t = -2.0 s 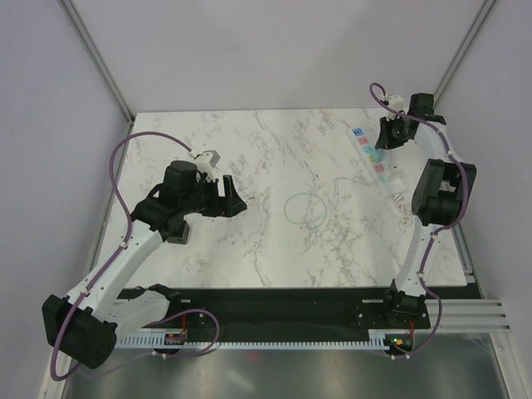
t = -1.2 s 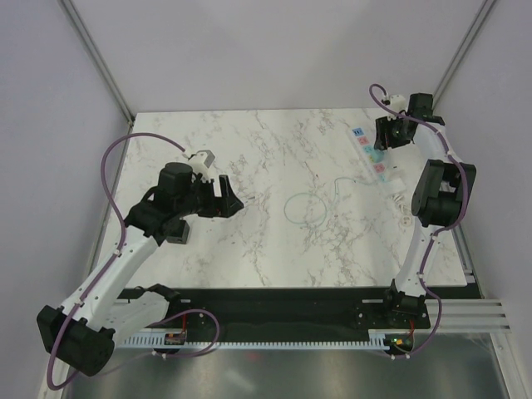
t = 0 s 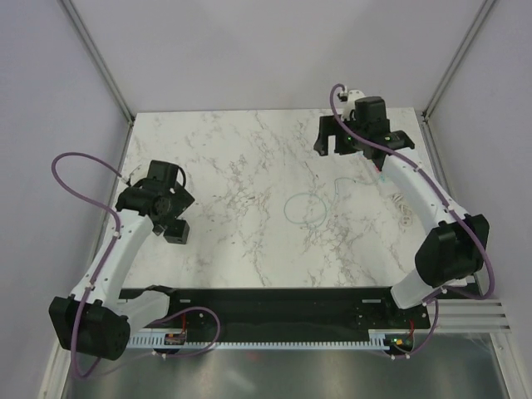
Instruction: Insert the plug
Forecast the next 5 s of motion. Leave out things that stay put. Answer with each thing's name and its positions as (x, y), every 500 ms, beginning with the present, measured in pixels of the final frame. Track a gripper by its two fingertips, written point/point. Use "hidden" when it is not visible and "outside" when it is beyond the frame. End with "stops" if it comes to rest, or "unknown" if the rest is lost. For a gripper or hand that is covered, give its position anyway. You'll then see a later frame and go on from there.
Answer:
black cube plug: (177, 232) (177, 232) (175, 232) (173, 232) (174, 232) (209, 219) (239, 215) (250, 212) (248, 211) (249, 215) hidden
robot's left gripper: (166, 225)/(186, 204) (169, 224)/(193, 212) (169, 225)/(194, 220) (159, 224)/(185, 223) (162, 228)/(184, 228) (198, 218)/(216, 214) (235, 215)/(247, 203) (243, 217)/(252, 204) (240, 215)/(250, 202) (243, 222)/(252, 208) (247, 224)/(254, 207)
robot's right gripper: (317, 146)/(343, 142) (309, 166)/(335, 160) (314, 160)/(340, 153) (313, 161)/(340, 155) (315, 162)/(342, 156) (306, 173)/(332, 162) (263, 222)/(279, 194) (254, 242)/(259, 215) (255, 235)/(257, 211) (252, 229)/(258, 203) (251, 230)/(257, 200)

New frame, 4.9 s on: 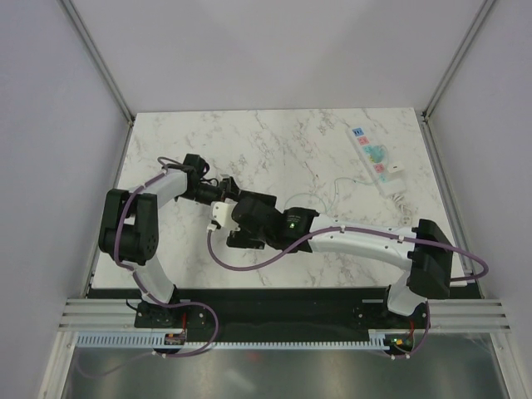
black cube plug: hidden hidden hidden hidden hidden (290, 185) (330, 130) (357, 126) (359, 135) (368, 135) (366, 135)
robot's left gripper: (247, 224)/(254, 206) (247, 224)/(255, 206) (246, 224)/(254, 207) (246, 224)/(254, 207) (246, 223)/(257, 197) (239, 196)/(254, 176) (228, 211)/(254, 208) (241, 193)/(263, 200) (242, 197)/(263, 205) stops
robot's right gripper: (251, 230)/(257, 199) (254, 231)/(260, 201) (257, 233)/(261, 204) (255, 227)/(257, 208) (260, 224)/(263, 204) (302, 191)/(314, 173) (324, 134)/(341, 126) (352, 129)/(368, 125) (353, 139)/(369, 135) (363, 138)/(379, 134) (361, 139)/(376, 135)

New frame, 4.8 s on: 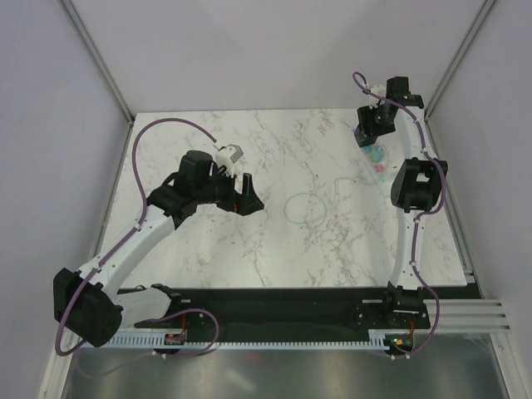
black cube plug: (366, 136) (367, 134) (367, 132) (367, 137) (367, 154) (365, 169) (362, 173) (357, 170) (356, 170) stops
white power strip: (375, 161) (375, 160) (374, 156) (374, 161) (373, 180) (370, 197) (368, 203) (366, 199) stops
teal charger plug: (377, 155) (377, 153) (377, 149) (377, 154) (374, 172) (371, 189) (368, 195) (366, 191) stops
robot's right gripper: (360, 139)/(375, 135) (361, 138)/(376, 134) (361, 135)/(376, 131) (363, 143)/(378, 139) (362, 168)/(378, 167) (360, 183)/(377, 182) (358, 179)/(375, 178) (351, 176)/(368, 172) (349, 176)/(365, 172) (349, 176)/(365, 172) (341, 163)/(365, 157)

